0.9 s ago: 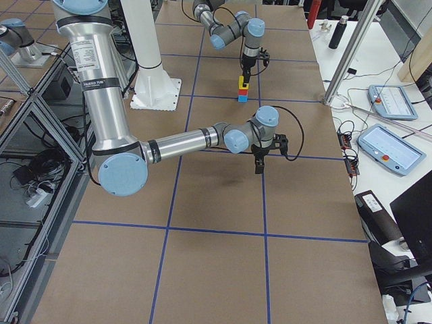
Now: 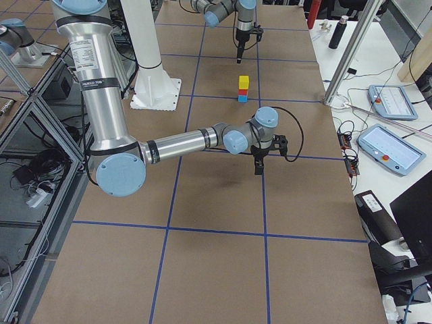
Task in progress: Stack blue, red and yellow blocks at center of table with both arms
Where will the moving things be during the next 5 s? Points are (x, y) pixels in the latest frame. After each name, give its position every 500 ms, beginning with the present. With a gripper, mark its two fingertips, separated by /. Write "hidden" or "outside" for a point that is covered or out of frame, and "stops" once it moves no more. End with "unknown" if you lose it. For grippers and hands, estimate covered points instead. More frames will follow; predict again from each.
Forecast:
robot's left gripper: (241, 54)/(239, 63) (245, 21)/(240, 28) (251, 1)/(248, 8) outside/(252, 2) outside/(252, 3) outside/(252, 4) outside/(249, 4) outside/(246, 3) stops
robot's right gripper: (256, 157)/(257, 174) (256, 160)/(257, 177) (257, 170)/(259, 190) (259, 172)/(259, 193) (259, 171)/(259, 192) (256, 174)/(257, 196) (254, 178)/(255, 200) (254, 181)/(255, 202) stops

